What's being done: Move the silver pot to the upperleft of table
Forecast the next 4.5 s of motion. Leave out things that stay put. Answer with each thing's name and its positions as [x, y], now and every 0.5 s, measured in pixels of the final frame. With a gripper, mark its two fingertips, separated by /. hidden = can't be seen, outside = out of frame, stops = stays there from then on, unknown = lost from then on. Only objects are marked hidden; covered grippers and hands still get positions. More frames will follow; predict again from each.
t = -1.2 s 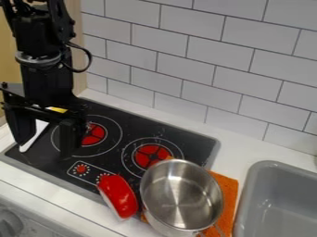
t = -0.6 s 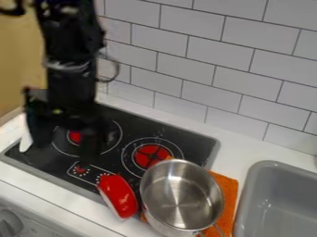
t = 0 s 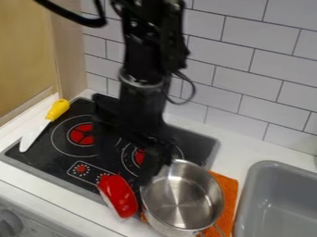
silver pot: [182, 199] [182, 199] [182, 199] [185, 202] [181, 181] [156, 146] [120, 124] [114, 124] [107, 125] [102, 125]
black robot gripper: [102, 163]/[140, 185] [116, 169]/[157, 193] [128, 182]/[157, 199] [139, 191]/[152, 198] [134, 169]/[143, 173] [111, 138]/[121, 142] [80, 124]/[90, 125] [69, 128]/[86, 129] [57, 131]/[81, 132] [48, 135]/[78, 135]

